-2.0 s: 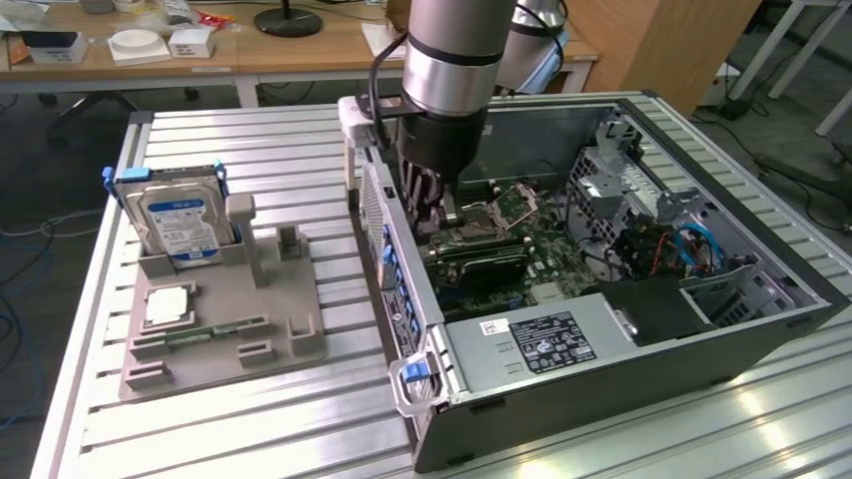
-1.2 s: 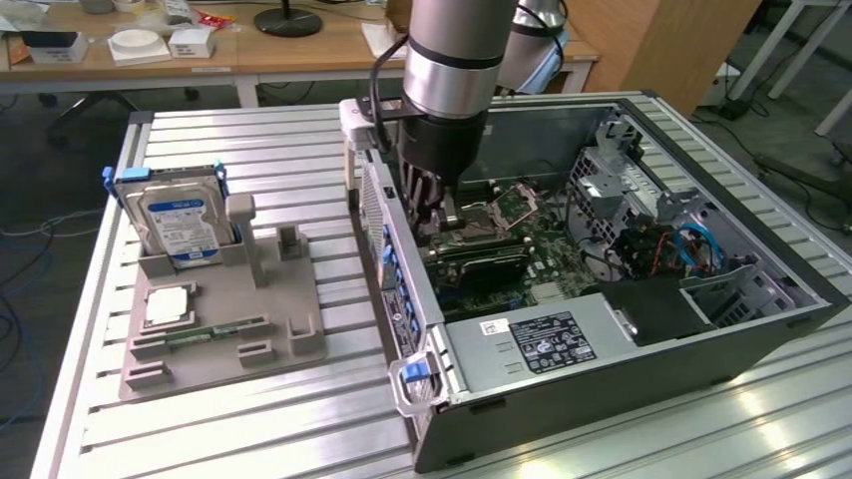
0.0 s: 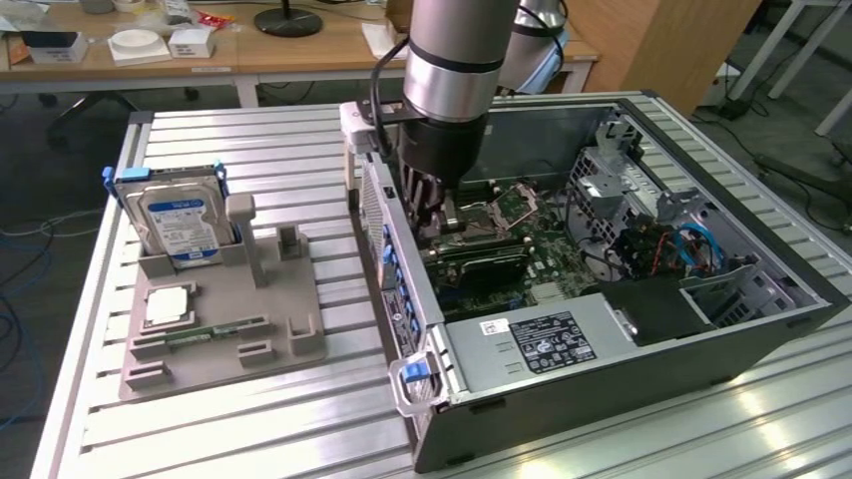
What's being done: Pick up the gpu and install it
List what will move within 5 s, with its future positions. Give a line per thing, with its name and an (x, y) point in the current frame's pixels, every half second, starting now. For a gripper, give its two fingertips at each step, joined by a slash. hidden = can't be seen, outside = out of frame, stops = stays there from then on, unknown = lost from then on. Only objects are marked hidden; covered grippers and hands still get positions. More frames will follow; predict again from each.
gripper: (418, 247)/(418, 247) (418, 247)/(418, 248) (418, 249)/(418, 249) (420, 251)/(420, 251) (428, 251)/(428, 251) (430, 255)/(430, 255) (432, 265)/(432, 265) (432, 264)/(432, 264) (432, 259)/(433, 259) (433, 250)/(433, 250) (426, 250)/(426, 250)

